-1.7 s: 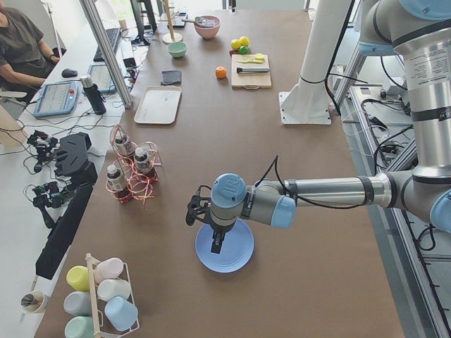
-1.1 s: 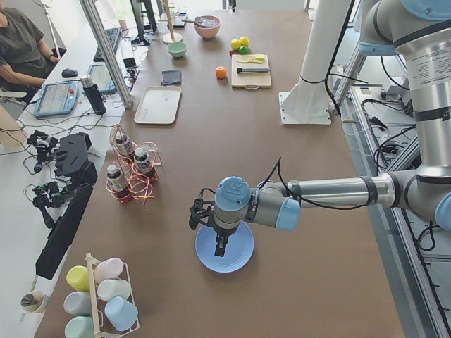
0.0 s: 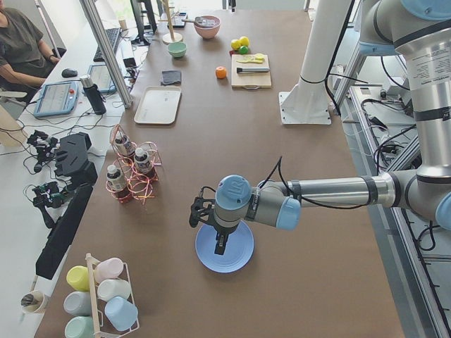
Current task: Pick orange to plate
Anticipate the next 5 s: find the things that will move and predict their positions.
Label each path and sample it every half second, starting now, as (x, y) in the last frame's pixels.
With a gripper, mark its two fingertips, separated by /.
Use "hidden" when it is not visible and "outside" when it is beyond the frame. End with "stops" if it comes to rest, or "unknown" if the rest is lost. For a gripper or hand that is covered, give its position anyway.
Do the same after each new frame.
blue plate: (224, 245) (224, 245) (224, 245) (224, 244) (224, 243) (224, 241) (224, 237) (223, 233) (222, 219) (220, 171) (221, 138)
robot's left gripper: (219, 248)/(225, 223) (221, 250)/(226, 225) (221, 264)/(226, 239) (212, 280)/(217, 254) (214, 285)/(219, 260) (218, 284)/(222, 262) (222, 281)/(225, 265) (224, 273)/(224, 272) (214, 245)/(215, 243) (214, 191)/(215, 190) (222, 151)/(222, 150)
robot's right gripper: (233, 14)/(230, 8) (233, 14)/(230, 9) (233, 15)/(231, 10) (234, 16)/(231, 11) (232, 18)/(229, 13) (231, 20)/(227, 15) (231, 20)/(227, 16) (231, 21)/(227, 16) (230, 20)/(226, 16) (226, 24)/(223, 20) (222, 38)/(220, 34)

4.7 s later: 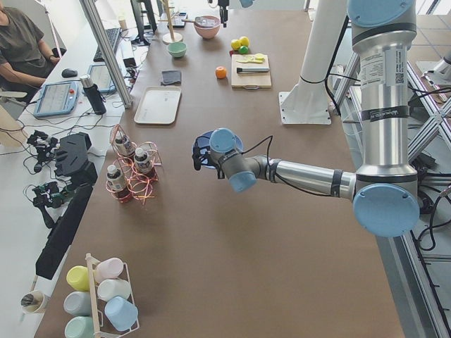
blue plate: (218, 149) (224, 130) (229, 110) (231, 101) stops
orange: (221, 72) (221, 72) (221, 72) (221, 72) (221, 72) (221, 71) (221, 71) (221, 71) (229, 76) hidden hidden
robot's left gripper: (219, 171)/(219, 170) (224, 137)/(224, 136) (234, 120)/(234, 119) (238, 114)/(237, 113) (238, 115)/(237, 112) (240, 119)/(236, 106) (240, 119)/(236, 106) (240, 120)/(236, 106) (238, 118)/(235, 104) (232, 128)/(229, 114) (227, 135)/(225, 121)
robot's right gripper: (225, 29)/(222, 26) (221, 46)/(220, 42) (223, 61)/(222, 56) (226, 70)/(225, 63) (223, 73)/(222, 65) (221, 75)/(220, 67) (220, 76)/(220, 69) (221, 74)/(220, 68) (227, 75)/(227, 69) (236, 92)/(236, 85) (234, 103)/(234, 96)

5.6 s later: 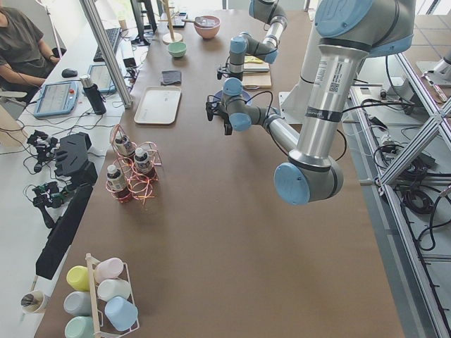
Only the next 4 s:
robot's left gripper: (226, 135)/(224, 120) (221, 134)/(218, 118) (207, 162)/(208, 144) (210, 201)/(214, 180) (215, 240)/(220, 217) (214, 248)/(219, 224) (216, 244)/(220, 220) (218, 247)/(222, 223) (220, 250)/(223, 225)
robot's right gripper: (233, 104)/(233, 97) (227, 94)/(228, 86) (216, 61)/(215, 54) (221, 29)/(218, 23) (229, 16)/(225, 11) (230, 14)/(227, 9) stops

